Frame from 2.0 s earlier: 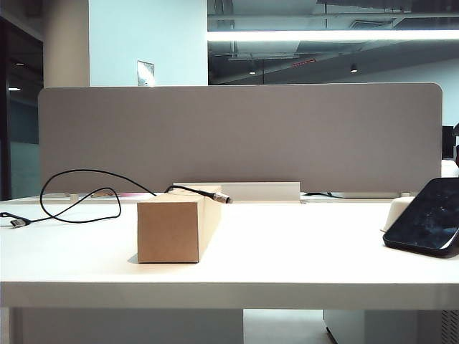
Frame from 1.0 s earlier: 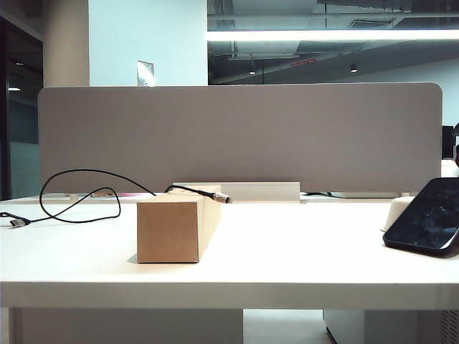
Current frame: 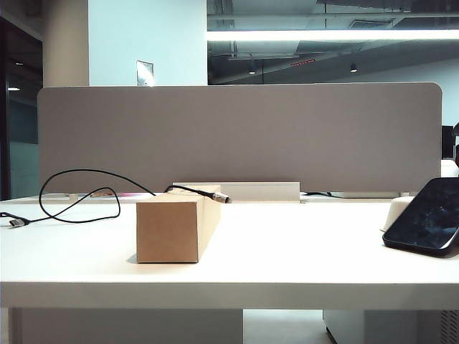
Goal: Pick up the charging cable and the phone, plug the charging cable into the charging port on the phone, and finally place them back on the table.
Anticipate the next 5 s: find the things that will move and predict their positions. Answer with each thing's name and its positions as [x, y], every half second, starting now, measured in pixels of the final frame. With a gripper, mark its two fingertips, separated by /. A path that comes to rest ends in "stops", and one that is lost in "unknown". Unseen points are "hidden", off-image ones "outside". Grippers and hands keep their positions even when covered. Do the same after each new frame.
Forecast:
black smartphone: [430, 216] [430, 216] [430, 216] [430, 216] [430, 216] [430, 216] [420, 211] [407, 180] [402, 152] [399, 149] [399, 149]
robot's left gripper: outside [16, 46]/[17, 46] [123, 75]/[124, 75] [166, 88]/[174, 88] [176, 133]/[183, 139] [176, 135]/[183, 141] [174, 136]/[181, 143] [197, 128]/[202, 135] [214, 147]/[215, 154] [226, 166]/[226, 172] [212, 189]/[209, 197]
robot's right gripper: outside outside outside outside [445, 227]/outside [428, 225]/outside [422, 224]/[424, 227] [399, 194]/[401, 197] [397, 164]/[399, 167] [392, 160]/[394, 163] [392, 161]/[394, 164]

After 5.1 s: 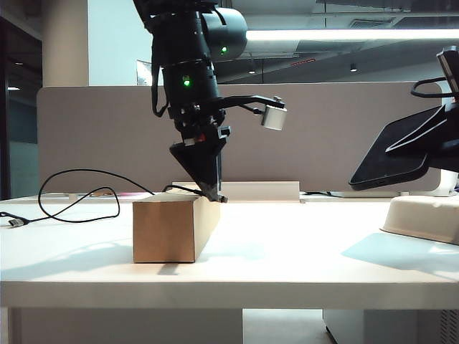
black charging cable: [97, 193] [96, 193] [95, 193] [101, 191] [140, 181] [166, 173] [170, 168] [166, 165] [169, 166] [172, 168] [173, 168]
black smartphone: [399, 149] [399, 149] [399, 149] [399, 138] [398, 61] [394, 1] hidden hidden hidden hidden hidden
robot's left gripper: [215, 188]/[212, 197] [210, 195]/[206, 204] [208, 204]/[206, 207] [224, 192]/[224, 193] [309, 106]/[310, 104] [354, 41]/[355, 38] outside outside outside outside outside
robot's right gripper: [392, 161]/[394, 164] [392, 161]/[394, 164] [393, 161]/[394, 164] [391, 155]/[393, 158] [393, 63]/[395, 67] outside outside outside stops

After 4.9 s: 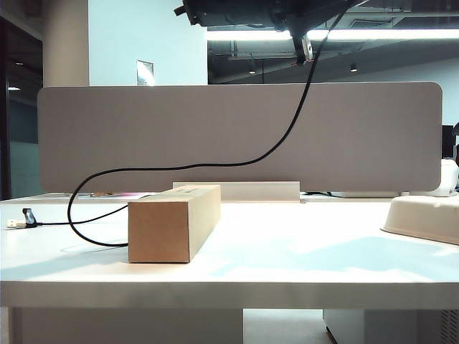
black charging cable: [173, 168] [173, 168] [174, 169] [175, 170] [185, 186] [202, 205] [208, 214] [208, 215] stops
black smartphone: hidden hidden hidden hidden [401, 42] [427, 142] [438, 212] [436, 221] stops
robot's left gripper: outside outside outside outside [296, 107]/[304, 92] [237, 66]/[237, 65] [217, 35]/[218, 34] [217, 35]/[217, 34] [206, 44]/[207, 43] [209, 41]/[210, 40] [198, 50]/[199, 49]
robot's right gripper: outside outside outside outside [410, 48]/[411, 51] [433, 146]/[436, 149] [447, 214]/[450, 216] [439, 213]/outside [454, 193]/outside outside outside

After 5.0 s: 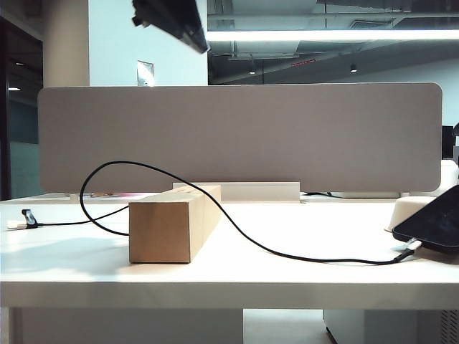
robot's left gripper: [200, 48]/[201, 47] [156, 92]/[157, 91] [114, 97]/[115, 96] [75, 61]/[76, 61] [53, 29]/[54, 29] outside outside outside outside outside outside

